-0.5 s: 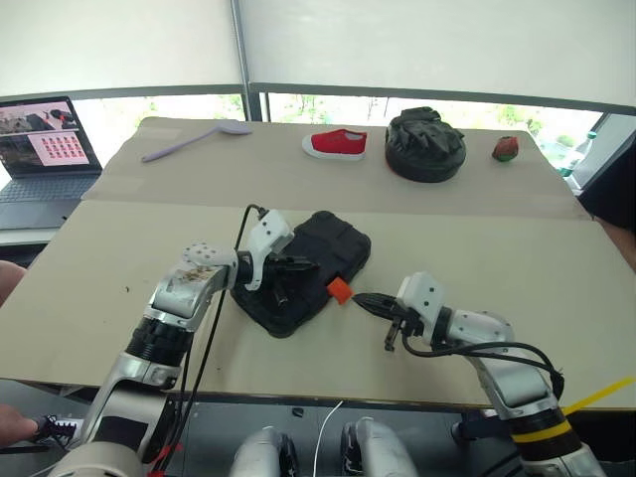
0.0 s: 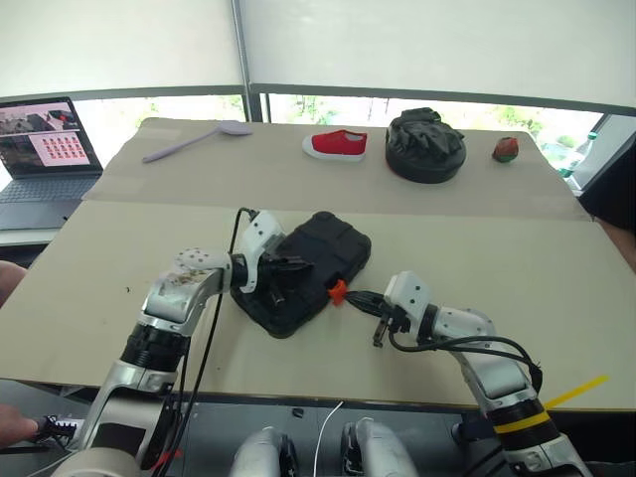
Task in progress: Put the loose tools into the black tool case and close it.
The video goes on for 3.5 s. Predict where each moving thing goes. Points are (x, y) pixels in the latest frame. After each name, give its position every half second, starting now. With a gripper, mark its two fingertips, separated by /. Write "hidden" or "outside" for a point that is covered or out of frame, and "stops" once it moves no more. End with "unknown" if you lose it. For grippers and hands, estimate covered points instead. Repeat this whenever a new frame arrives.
left gripper: (313, 265)/(303, 259) (313, 265)/(303, 260) (312, 265)/(302, 260) (314, 267)/(303, 261) (312, 267)/(301, 262) (309, 268)/(299, 263) (300, 272)/(290, 261) (281, 276)/(270, 259)
right gripper: (343, 297)/(346, 293) (336, 287)/(339, 284) (330, 277)/(333, 274) (343, 290)/(346, 287) (337, 296)/(340, 293) (333, 297)/(336, 293) (344, 299)/(347, 295) (358, 302)/(361, 297)

